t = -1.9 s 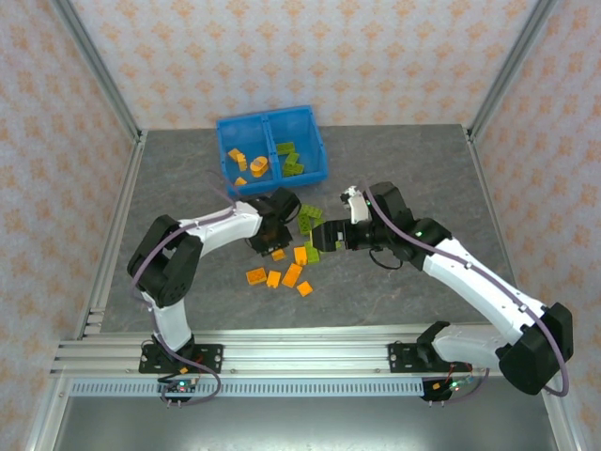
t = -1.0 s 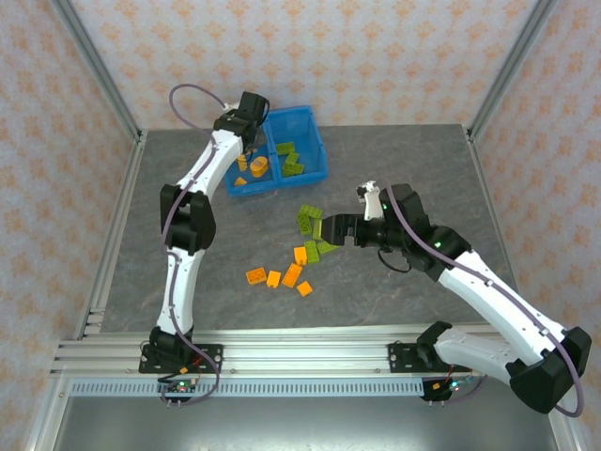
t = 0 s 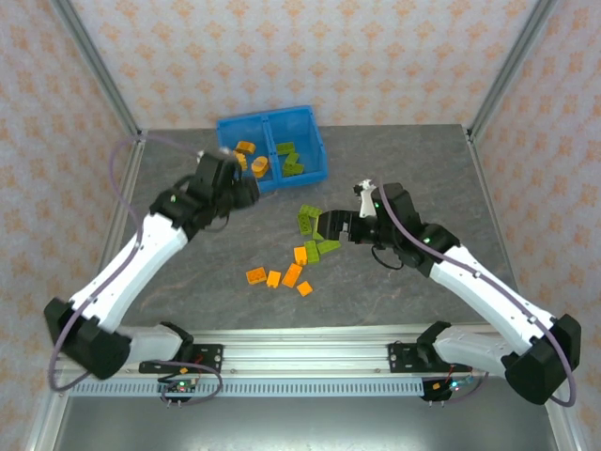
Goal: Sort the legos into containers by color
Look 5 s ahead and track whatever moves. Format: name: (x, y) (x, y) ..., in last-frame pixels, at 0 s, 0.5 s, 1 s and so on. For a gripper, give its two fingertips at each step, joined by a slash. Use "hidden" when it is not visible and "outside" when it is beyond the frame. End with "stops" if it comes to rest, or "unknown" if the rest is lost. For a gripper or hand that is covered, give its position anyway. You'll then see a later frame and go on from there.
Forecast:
orange lego brick: (255, 275) (255, 275) hidden hidden hidden hidden (254, 156) hidden (250, 157) stops
green lego brick: (318, 229) (318, 229) (318, 229) (318, 229) (318, 229) (318, 229) (318, 229) (318, 229) (318, 229) (318, 229) (335, 226)
robot's left gripper: (233, 192)/(250, 187) (241, 275)/(267, 270) (244, 279)/(270, 274) (243, 278)/(259, 274) (237, 209)/(253, 202) (243, 144)/(256, 138) (239, 150)/(259, 142) (242, 158)/(267, 150) (242, 223)/(267, 251) (244, 240)/(264, 271) (245, 241)/(265, 271)
robot's right gripper: (319, 222)/(347, 224) (313, 222)/(340, 224) (315, 223)/(343, 224) (316, 226)/(343, 227) (312, 232)/(337, 232) (316, 231)/(340, 230) (321, 229)/(346, 228) (325, 228)/(354, 232) (300, 220)/(323, 221) (297, 225)/(314, 224) (299, 228)/(309, 226)

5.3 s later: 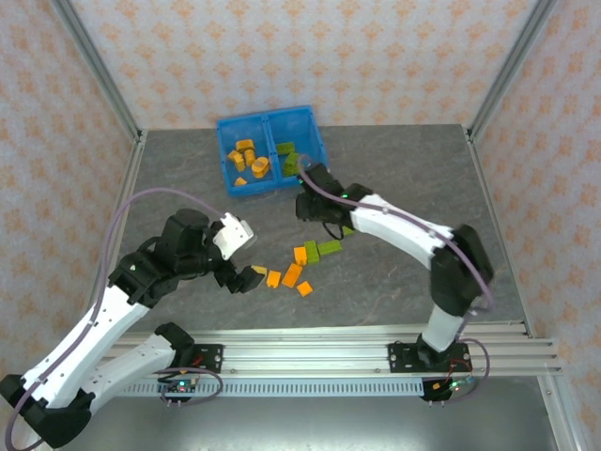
green lego brick: (345, 225) (345, 225) (345, 225) (345, 225) (345, 225) (345, 225) (345, 225) (337, 188) hidden hidden (299, 141)
robot's left gripper: (244, 237)/(264, 269) (243, 234)/(264, 266) (242, 234)/(263, 266) (242, 234)/(263, 267) (248, 234)/(267, 267) (248, 234)/(267, 267) (248, 234)/(267, 267) (249, 235)/(268, 268) (224, 222)/(253, 250) (196, 211)/(233, 227) (200, 211)/(236, 227)
robot's right gripper: (303, 208)/(312, 208) (292, 144)/(301, 144) (295, 155)/(310, 153) (307, 154)/(325, 154) (337, 224)/(365, 221) (336, 222)/(353, 220) (339, 226)/(352, 225) (337, 196)/(347, 196) (298, 138)/(308, 138) (294, 137)/(306, 137) (291, 133)/(308, 133)

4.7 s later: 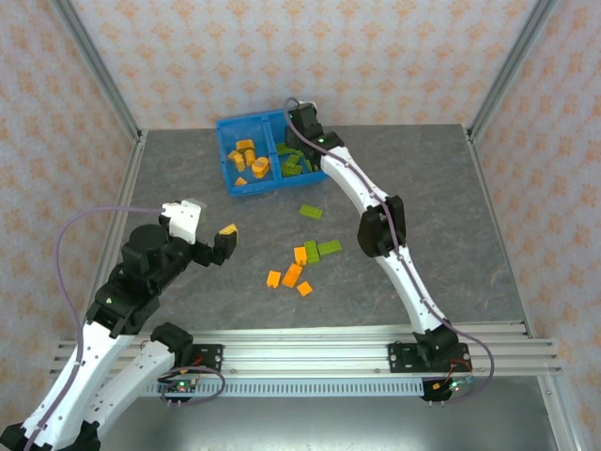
green lego brick: (311, 211) (311, 211) (311, 211) hidden hidden hidden (307, 158) hidden hidden hidden (300, 153)
robot's left gripper: (196, 210)/(233, 225) (212, 214)/(244, 235) (234, 222)/(259, 249) (234, 224)/(258, 251) (233, 224)/(258, 251) (233, 224)/(258, 251) (234, 225)/(258, 253) (231, 224)/(256, 251) (218, 217)/(248, 240) (225, 220)/(254, 243) (230, 222)/(257, 245)
robot's right gripper: (291, 134)/(307, 134) (300, 147)/(319, 147) (307, 213)/(333, 203) (300, 212)/(321, 200) (307, 218)/(319, 212) (314, 223)/(321, 219) (308, 173)/(316, 171) (296, 133)/(304, 132) (294, 140)/(309, 139) (317, 183)/(336, 182) (327, 238)/(351, 254)

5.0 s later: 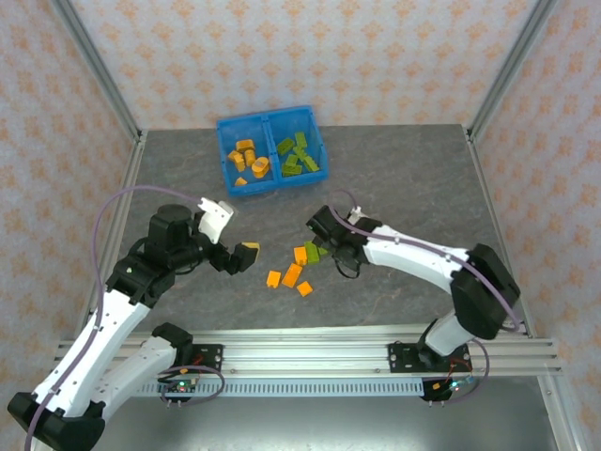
green lego brick: (329, 247) hidden hidden hidden hidden hidden hidden hidden hidden hidden (305, 148)
robot's left gripper: (230, 222)/(257, 245) (229, 222)/(256, 245) (229, 222)/(256, 245) (229, 222)/(256, 245) (229, 222)/(256, 245) (231, 223)/(257, 248) (230, 223)/(256, 249) (226, 221)/(254, 243) (253, 228)/(280, 235) (281, 272)/(301, 280) (292, 269)/(302, 273)
robot's right gripper: (327, 238)/(351, 254) (319, 237)/(340, 254) (320, 242)/(336, 257) (331, 250)/(338, 260) (349, 253)/(355, 259) (328, 183)/(337, 187) (299, 130)/(308, 132) (291, 140)/(306, 142) (327, 175)/(352, 178) (340, 231)/(366, 233) (340, 231)/(366, 234)

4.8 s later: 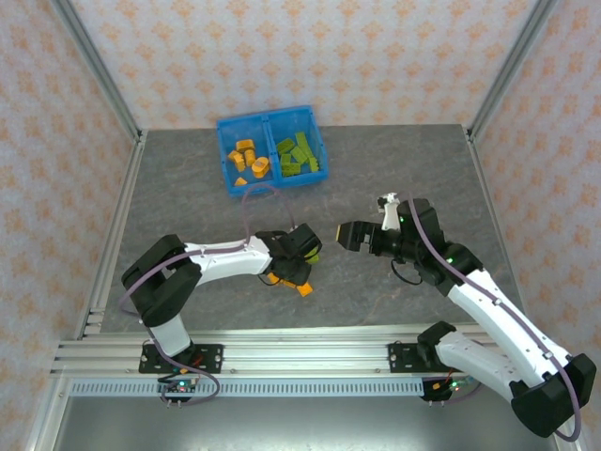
long orange lego brick: (292, 275) hidden hidden (245, 169) (245, 171) stops
small orange lego brick: (273, 277) (271, 279) (269, 279) (269, 279) (269, 279) (269, 279) (269, 279) hidden hidden hidden (241, 168)
robot's left gripper: (290, 270)/(302, 275) (289, 260)/(298, 263) (244, 180)/(255, 179) (243, 143)/(253, 142) (238, 157)/(255, 154) (250, 236)/(268, 235) (255, 271)/(283, 270) (259, 282)/(278, 281) (261, 280)/(273, 279) (246, 173)/(258, 170) (240, 155)/(253, 152)
robot's right gripper: (339, 231)/(366, 234) (340, 232)/(366, 236) (338, 231)/(364, 236) (343, 229)/(366, 234) (343, 229)/(367, 236) (333, 232)/(357, 238) (329, 235)/(353, 240) (330, 243)/(355, 247) (330, 250)/(356, 253) (330, 245)/(354, 248) (335, 243)/(358, 246)

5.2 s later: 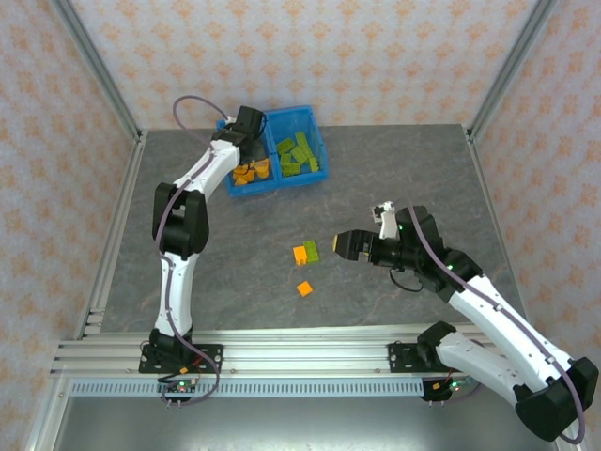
small orange lego brick: (300, 256) (300, 256) (300, 256) hidden hidden hidden hidden hidden hidden (248, 163) (248, 163)
robot's left gripper: (238, 157)/(255, 152) (241, 173)/(261, 166) (288, 241)/(309, 239) (283, 260)/(299, 260) (284, 259)/(294, 258) (260, 178)/(270, 175) (246, 162)/(255, 159) (240, 166)/(254, 162) (260, 185)/(277, 182) (296, 278)/(313, 296) (300, 285)/(314, 302)
robot's right gripper: (335, 243)/(359, 246) (334, 237)/(360, 243) (333, 234)/(359, 240) (336, 232)/(362, 239) (336, 232)/(362, 239) (332, 236)/(357, 243) (337, 237)/(361, 243) (336, 237)/(361, 244) (336, 235)/(362, 242) (342, 231)/(370, 233) (344, 231)/(372, 234)

